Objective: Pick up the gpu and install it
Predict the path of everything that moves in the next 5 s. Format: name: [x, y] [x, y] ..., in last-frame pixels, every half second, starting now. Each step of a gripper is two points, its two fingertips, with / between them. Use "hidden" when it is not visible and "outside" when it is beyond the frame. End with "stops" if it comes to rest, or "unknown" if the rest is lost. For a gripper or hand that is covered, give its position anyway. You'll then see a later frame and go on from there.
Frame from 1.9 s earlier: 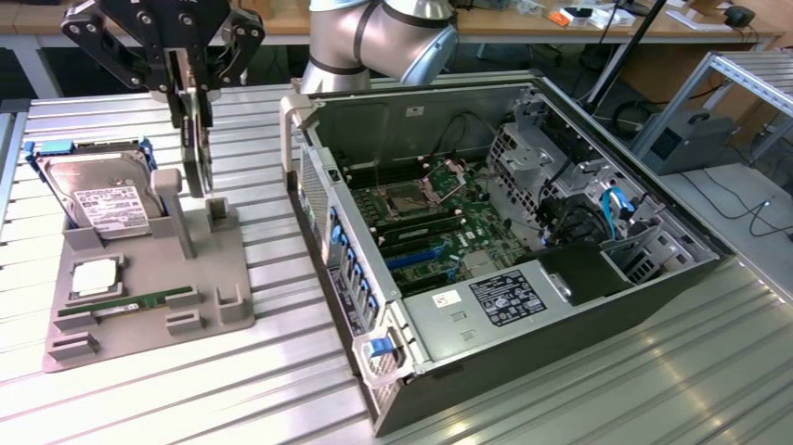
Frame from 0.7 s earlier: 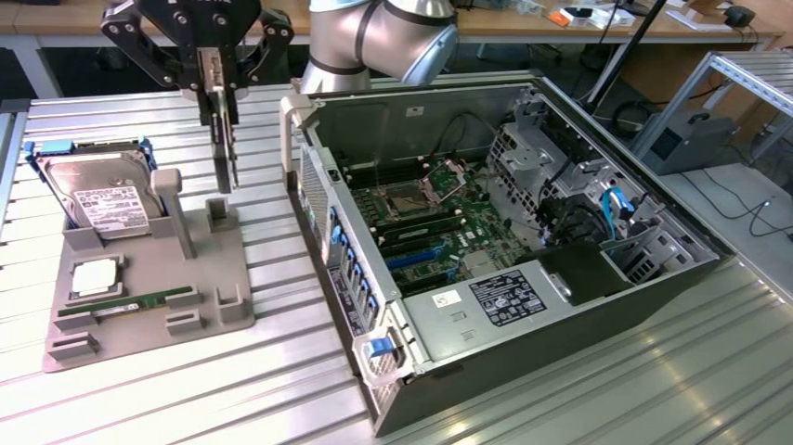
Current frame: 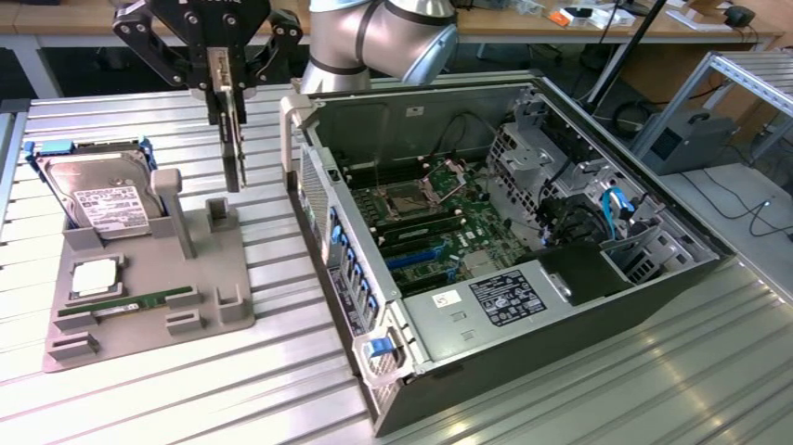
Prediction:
graphics card: [230, 130] [238, 129] [244, 128] [248, 127] [254, 127] [260, 127] [266, 126] [273, 126] [281, 125] [289, 125] [297, 124]
gripper: [241, 116]/[222, 117] [248, 115]/[229, 116] [252, 115]/[233, 116] [258, 115]/[239, 116] [262, 115]/[244, 116] [269, 114]/[251, 115] [274, 114]/[256, 115] [280, 113]/[262, 114] [286, 113]/[268, 114] [295, 112]/[278, 113] [305, 112]/[288, 113]

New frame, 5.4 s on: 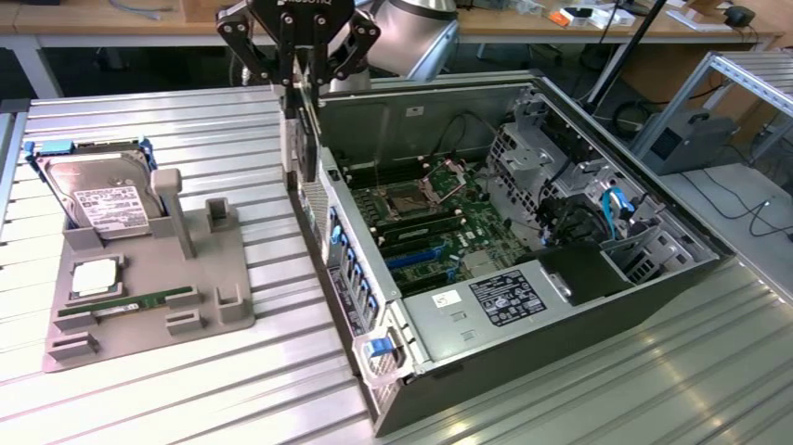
graphics card: [304, 124] [313, 123] [320, 122] [327, 121] [333, 121] [339, 120] [344, 120] [349, 120] [354, 119] [359, 119] [366, 118]
gripper: [310, 111]/[293, 112] [319, 110]/[302, 111] [324, 110]/[308, 111] [331, 109]/[315, 110] [337, 109]/[321, 110] [341, 109]/[325, 109] [348, 108]/[332, 109] [352, 108]/[336, 109] [357, 107]/[341, 108] [361, 107]/[345, 108] [366, 107]/[350, 107]

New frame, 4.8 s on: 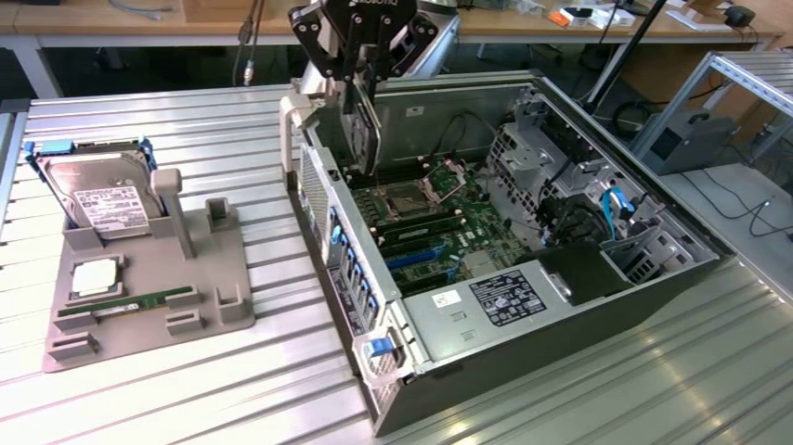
graphics card: [363, 119] [371, 118] [378, 117] [388, 117] [398, 116] [406, 115] [420, 116] [436, 117] [451, 118] [466, 120] [479, 124]
gripper: [364, 107]/[348, 108] [369, 106]/[354, 107] [380, 105]/[365, 106] [388, 105]/[373, 105] [397, 104]/[382, 105] [407, 103]/[392, 104] [419, 103]/[405, 104] [437, 104]/[423, 105] [457, 105]/[444, 106] [474, 107]/[461, 108] [494, 111]/[482, 112]

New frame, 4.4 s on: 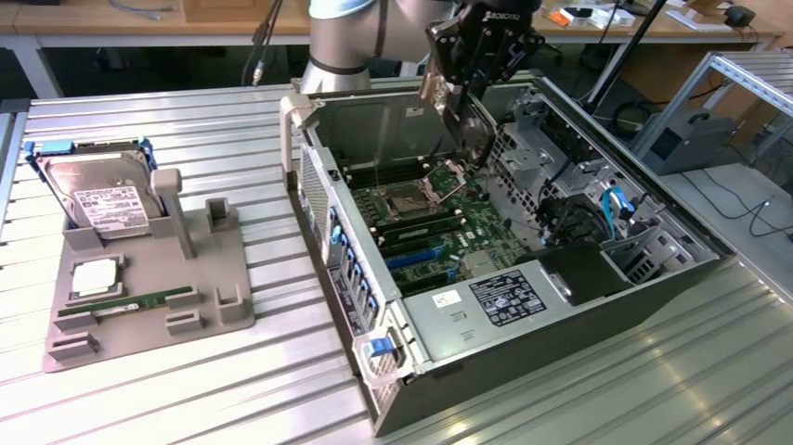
graphics card: [463, 119] [476, 123] [489, 127] [500, 131] stops
gripper: [470, 107]/[458, 108] [490, 110]/[478, 111] [501, 116]/[490, 117] [506, 125]/[495, 127] [511, 132]/[499, 134] stops

